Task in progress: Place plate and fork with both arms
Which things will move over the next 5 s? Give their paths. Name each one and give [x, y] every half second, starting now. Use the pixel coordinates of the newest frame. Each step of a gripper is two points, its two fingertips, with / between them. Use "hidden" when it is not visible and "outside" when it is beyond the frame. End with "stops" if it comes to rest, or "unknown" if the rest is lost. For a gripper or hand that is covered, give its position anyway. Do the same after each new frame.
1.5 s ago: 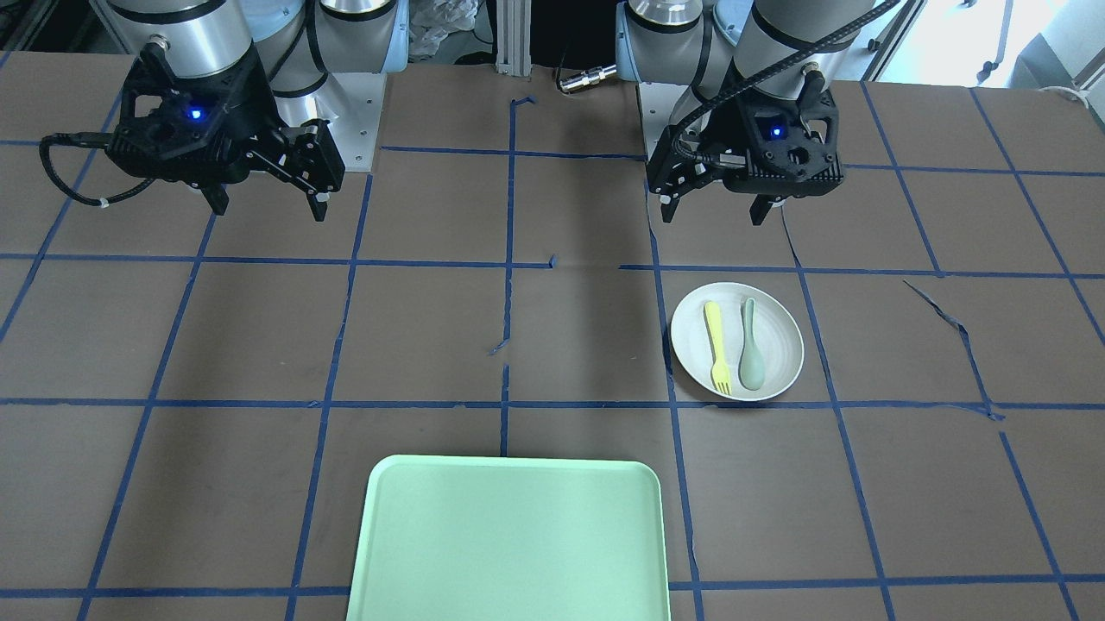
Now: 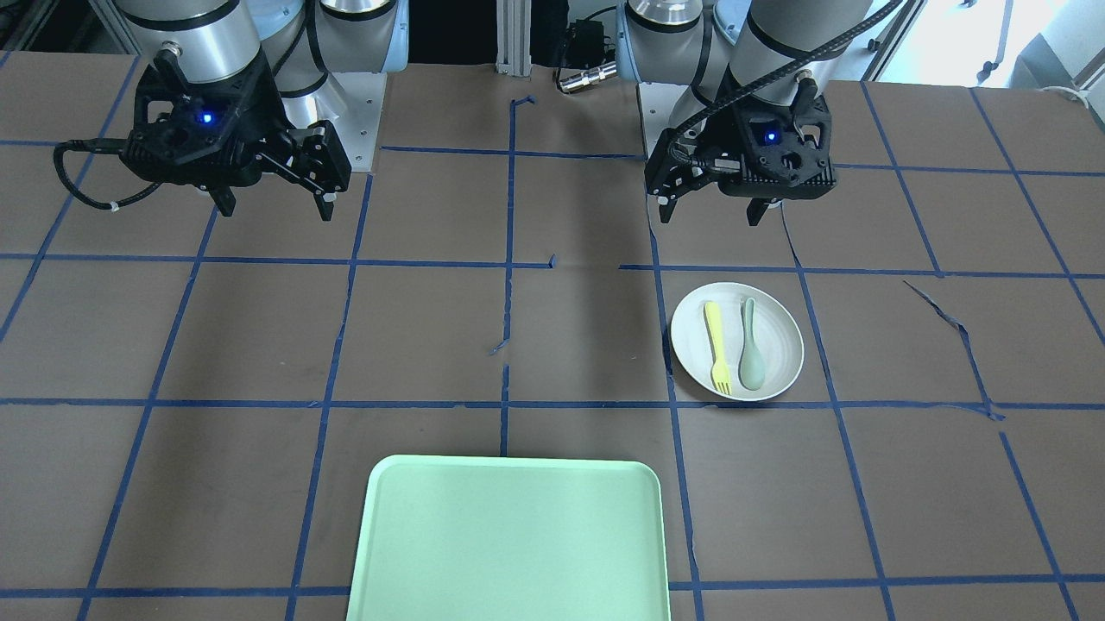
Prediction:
white round plate: [737, 342] [737, 342] [737, 342] [737, 342] [737, 342] [737, 342] [739, 342] [741, 343] [743, 349] [743, 365] [744, 382]
yellow plastic fork: [716, 347] [716, 347] [716, 347] [716, 347] [716, 347] [717, 347] [718, 347] [720, 348] [722, 354] [722, 372] [722, 390]
pale green spoon: [751, 345] [751, 345] [751, 345] [751, 345] [751, 345] [751, 345] [753, 346] [755, 346] [756, 352] [757, 367] [758, 382]
robot's left gripper: [745, 221]/[665, 219] [744, 222]/[664, 220] [769, 234]/[690, 236] [815, 301]/[749, 302] [827, 330]/[771, 332] [819, 333]/[773, 334] [802, 335]/[779, 336] [794, 336]/[786, 336] [803, 337]/[800, 337] [808, 346]/[805, 346] [801, 365]/[800, 365]

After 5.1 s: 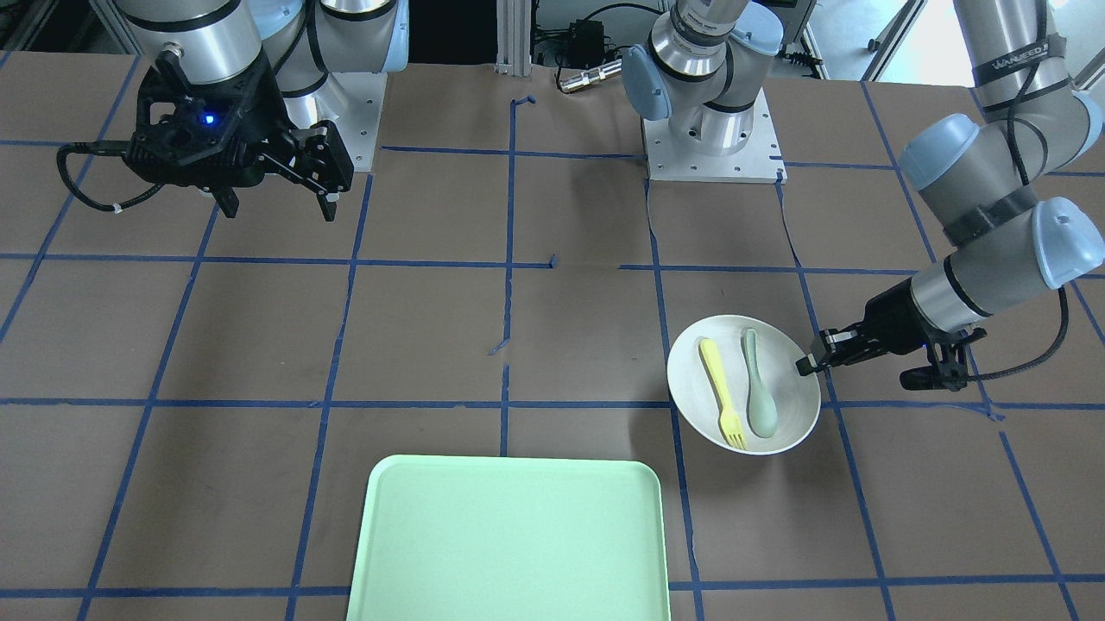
white round plate: [744, 385] [684, 454] [623, 523] [571, 547] [522, 559] [513, 561] stops
yellow plastic fork: [722, 393] [660, 464] [599, 535] [549, 561] [501, 576] [492, 577] stops
pale green spoon: [758, 385] [700, 454] [642, 523] [591, 550] [543, 567] [533, 569] stops
robot's left gripper: [798, 372]/[796, 372] [755, 429]/[753, 429] [703, 503]/[700, 503] [640, 555]/[637, 555] [599, 560]/[596, 560] [583, 560]/[581, 560] [582, 560]/[580, 560] [593, 558]/[573, 559] [635, 544]/[575, 547] [716, 458]/[650, 460] [764, 357]/[690, 357]

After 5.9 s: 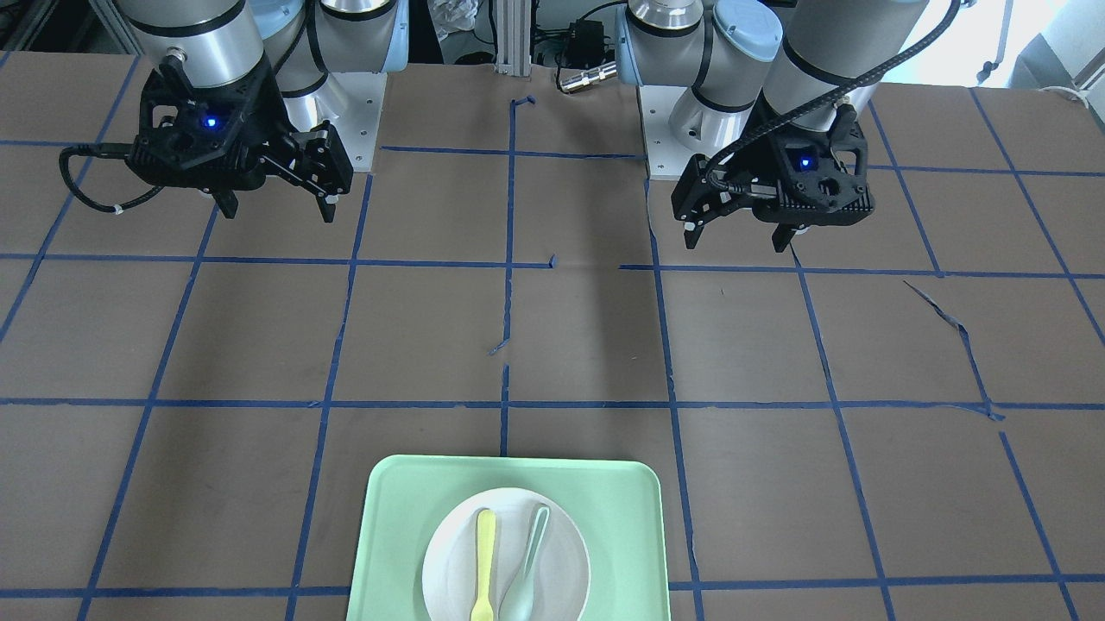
yellow plastic fork: [483, 576] [483, 576] [483, 576] [483, 576] [483, 576] [483, 576] [483, 576] [483, 576] [483, 576] [473, 575] [460, 575]
robot's right gripper: [327, 217]/[238, 212] [341, 249]/[253, 242] [424, 378]/[342, 375] [473, 483]/[399, 482] [497, 544]/[424, 545] [511, 542]/[447, 544] [512, 539]/[455, 542] [504, 541]/[464, 543] [494, 541]/[476, 542] [492, 539]/[476, 540] [475, 515]/[458, 515]

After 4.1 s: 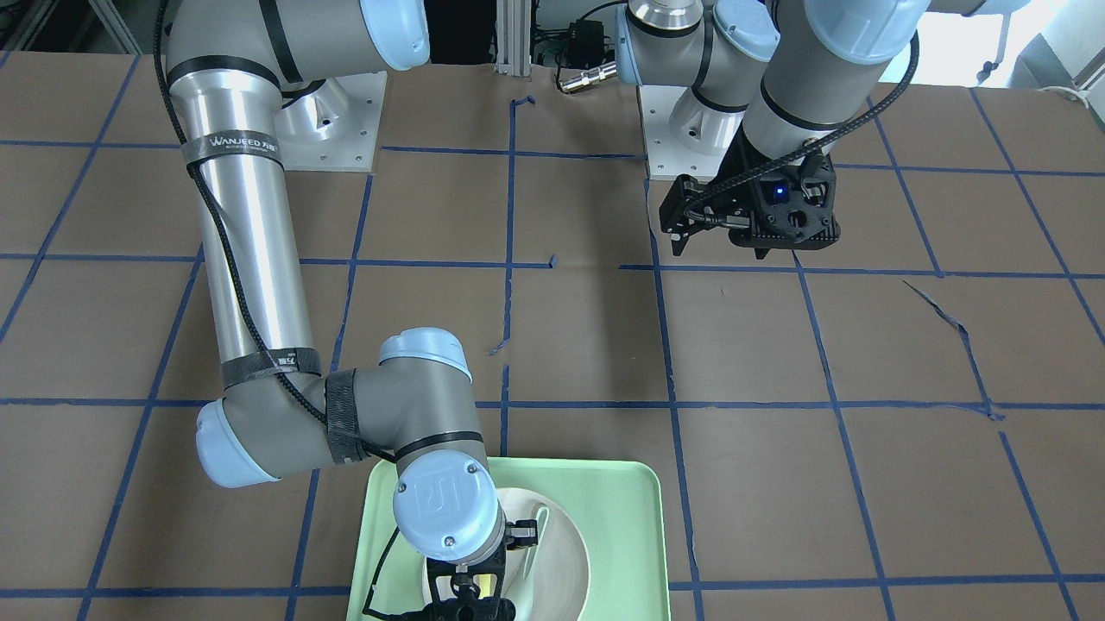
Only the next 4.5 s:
yellow plastic fork: [483, 576] [470, 575] [456, 574] [433, 569] [410, 564] [395, 561] stops
robot's right gripper: [493, 541]/[476, 542] [491, 535]/[474, 536] [462, 514]/[445, 514] [410, 523]/[393, 524] [412, 524]/[385, 526] [420, 498]/[348, 502] [397, 347]/[322, 349] [380, 287]/[306, 285] [356, 250]/[274, 244] [345, 215]/[256, 209]

